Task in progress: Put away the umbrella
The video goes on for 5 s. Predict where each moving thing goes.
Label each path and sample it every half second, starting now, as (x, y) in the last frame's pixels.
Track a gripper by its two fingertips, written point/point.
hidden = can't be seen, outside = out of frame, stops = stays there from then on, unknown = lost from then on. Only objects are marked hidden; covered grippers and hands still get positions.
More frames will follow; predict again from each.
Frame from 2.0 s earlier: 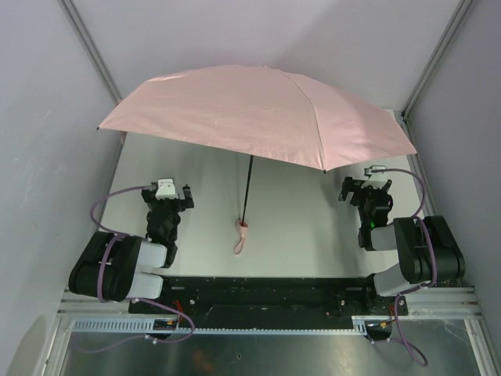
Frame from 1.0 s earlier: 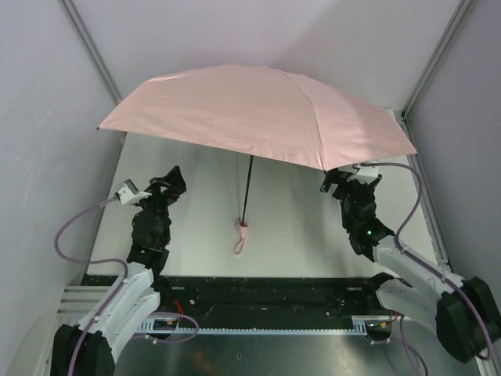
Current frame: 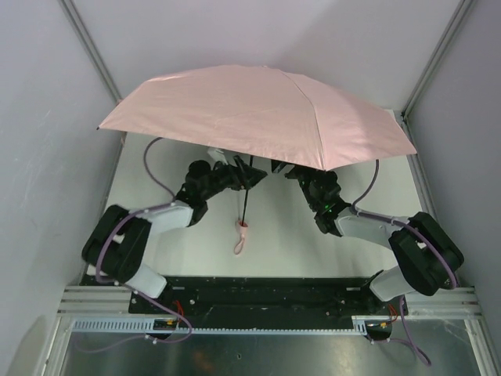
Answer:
pink umbrella: (257, 121) (263, 115) (272, 133) (280, 158) (282, 163) (287, 137) (278, 107) (284, 111) (282, 108) (282, 127) (282, 149)
robot's left gripper: (252, 172)/(265, 172) (270, 180)/(271, 180) (271, 197)/(272, 198) (267, 206)/(278, 212) (268, 212)/(284, 228) (279, 221)/(280, 222) (267, 208)/(268, 208) (271, 212)/(272, 212) (272, 212)/(273, 212) (268, 208)/(269, 209) (266, 215)/(267, 215)
robot's right gripper: (272, 149)/(294, 151) (269, 147)/(292, 148) (264, 147)/(283, 150) (265, 153)/(266, 153) (266, 143)/(267, 142) (262, 136)/(265, 134) (271, 126)/(289, 134) (290, 104)/(304, 116) (285, 91)/(290, 96) (280, 94)/(285, 97) (275, 94)/(279, 96)

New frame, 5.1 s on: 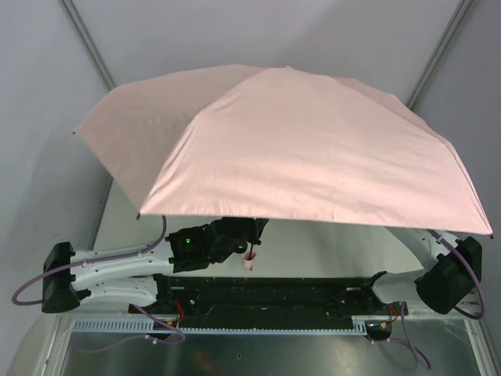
pink umbrella: (282, 152) (265, 132) (275, 105) (272, 111) (277, 115) (276, 114) (273, 114) (268, 112) (261, 111) (266, 131) (266, 162)
robot's left gripper: (265, 215)/(266, 215) (252, 197)/(253, 198) (259, 205)/(260, 205) (255, 202)/(273, 208) (277, 216)/(278, 217) (277, 223)/(277, 223) (276, 221)/(276, 221) (276, 221)/(276, 221) (272, 213)/(272, 213) (266, 213)/(266, 213) (264, 221)/(264, 221)
robot's right gripper: (272, 96)/(275, 96) (259, 127)/(259, 127) (261, 133)/(269, 136) (253, 141)/(254, 141) (255, 140)/(255, 139) (268, 107)/(274, 114) (261, 96)/(267, 103) (247, 96)/(255, 98) (244, 92)/(247, 93) (254, 107)/(256, 107) (260, 116)/(262, 116)

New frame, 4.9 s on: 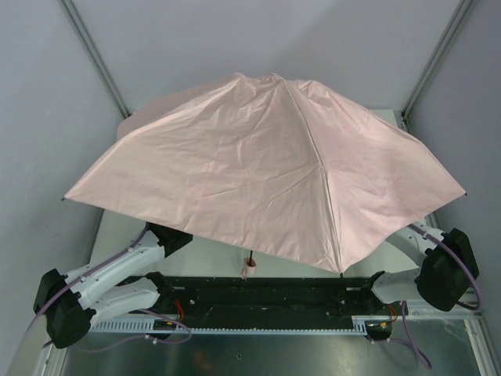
pink umbrella: (265, 170) (273, 125) (252, 149) (252, 132) (252, 142) (254, 153) (279, 143) (290, 144) (291, 155) (293, 165) (295, 174)
robot's left gripper: (264, 221)/(264, 221) (262, 223)/(262, 224) (259, 179)/(260, 179) (247, 196)/(260, 200) (258, 207)/(258, 207) (254, 195)/(261, 197) (246, 229)/(253, 238) (172, 154)/(193, 165) (188, 163)/(209, 163) (247, 158)/(249, 159) (208, 177)/(226, 194)
robot's right gripper: (259, 116)/(261, 117) (265, 130)/(266, 131) (241, 160)/(242, 160) (243, 143)/(244, 144) (245, 156)/(246, 156) (247, 169)/(247, 169) (266, 129)/(267, 128) (269, 151)/(269, 150) (268, 161)/(268, 159) (257, 205)/(256, 202) (267, 203)/(267, 200)

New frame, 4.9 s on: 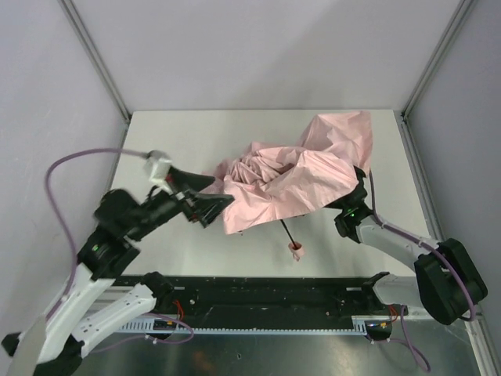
pink umbrella: (294, 174) (297, 174) (295, 177) (297, 179) (284, 177) (262, 169) (255, 175) (252, 168) (253, 177) (252, 182) (249, 186)
robot's left gripper: (216, 177)/(234, 194) (218, 162)/(240, 171) (252, 162)/(271, 167) (270, 159)/(273, 160) (251, 153)/(252, 153) (223, 151)/(225, 151) (226, 159)/(227, 159) (220, 153)/(222, 153) (228, 167)/(230, 168) (226, 176)/(228, 178) (231, 182)/(233, 185)
robot's right gripper: (266, 205)/(266, 202) (271, 205)/(272, 202) (272, 210)/(272, 206) (273, 210)/(274, 207) (281, 210)/(295, 198) (276, 235)/(285, 218) (236, 229)/(239, 224) (249, 246)/(261, 229) (224, 223)/(227, 220) (268, 255)/(276, 231) (307, 210)/(326, 192)

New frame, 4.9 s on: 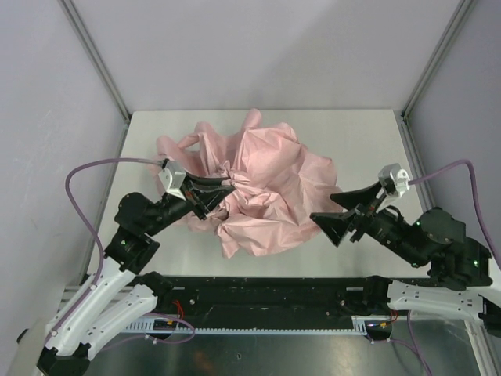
pink umbrella: (249, 186) (247, 192) (242, 193) (246, 194) (243, 191) (239, 187) (237, 189) (237, 189) (234, 178) (233, 169) (235, 169)
robot's left gripper: (231, 182)/(233, 184) (235, 192)/(237, 195) (247, 189)/(248, 192) (246, 187)/(247, 190) (234, 179)/(235, 181) (232, 176)/(234, 178) (225, 169)/(226, 170) (219, 178)/(220, 180) (218, 168)/(219, 170) (220, 156)/(222, 158) (211, 149)/(214, 149)
robot's right gripper: (309, 213)/(328, 195) (291, 198)/(300, 191) (231, 215)/(236, 206) (274, 207)/(294, 187) (304, 204)/(315, 201) (291, 205)/(298, 203) (298, 211)/(298, 211) (303, 231)/(303, 231) (290, 212)/(296, 205) (291, 183)/(303, 181) (284, 181)/(284, 181)

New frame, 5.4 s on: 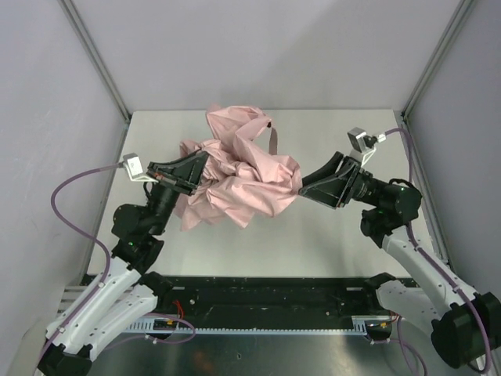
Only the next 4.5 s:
pink umbrella: (236, 168) (229, 170) (232, 185) (233, 186) (230, 183) (228, 179) (227, 178) stops
robot's left gripper: (203, 150)/(205, 150) (192, 147)/(192, 145) (200, 156)/(200, 154) (201, 160)/(201, 158) (196, 153)/(197, 151) (189, 150)/(189, 149) (194, 155)/(194, 153) (191, 152)/(191, 150) stops
robot's right gripper: (299, 189)/(294, 182) (271, 219)/(276, 203) (248, 208)/(263, 193) (243, 198)/(256, 185) (244, 206)/(244, 206) (255, 206)/(255, 203) (240, 210)/(244, 203) (236, 235)/(236, 234) (241, 224)/(245, 217) (235, 219)/(240, 211)

